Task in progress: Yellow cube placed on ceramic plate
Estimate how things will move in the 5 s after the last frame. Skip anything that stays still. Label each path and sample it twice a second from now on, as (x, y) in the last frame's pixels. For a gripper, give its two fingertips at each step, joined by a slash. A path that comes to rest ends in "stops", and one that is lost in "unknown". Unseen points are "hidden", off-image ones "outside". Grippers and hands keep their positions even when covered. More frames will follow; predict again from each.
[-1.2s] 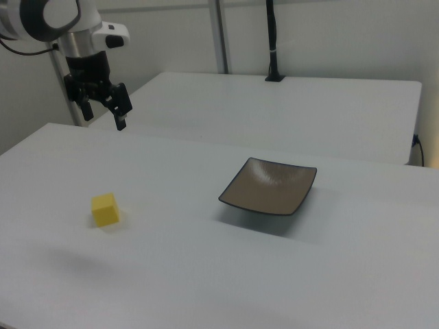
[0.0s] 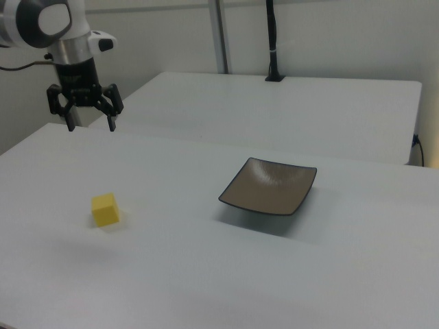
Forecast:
yellow cube: (105, 210) (105, 210) (105, 210) (105, 210) (105, 210) (105, 210) (106, 209) (107, 203) (99, 166) (120, 152) (142, 139)
robot gripper: (71, 130)/(112, 130) (66, 143)/(106, 140) (62, 155)/(100, 151) (73, 175)/(109, 170) (84, 195)/(118, 189) (90, 208)/(124, 201) (93, 212)/(124, 206) (96, 207)/(119, 203) (87, 167)/(112, 167) (107, 153)/(133, 154) (129, 140)/(155, 142)

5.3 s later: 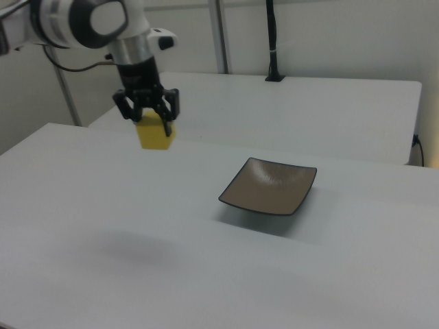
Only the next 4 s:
yellow cube: (156, 131) (197, 138) (232, 146) (246, 159) (259, 172) (265, 180) (266, 183) stops
robot gripper: (142, 132)/(169, 135) (184, 139)/(209, 142) (221, 146)/(244, 150) (234, 158)/(257, 163) (247, 171)/(270, 176) (246, 170)/(272, 175) (237, 160)/(266, 165) (194, 144)/(227, 150) (134, 127)/(169, 136)

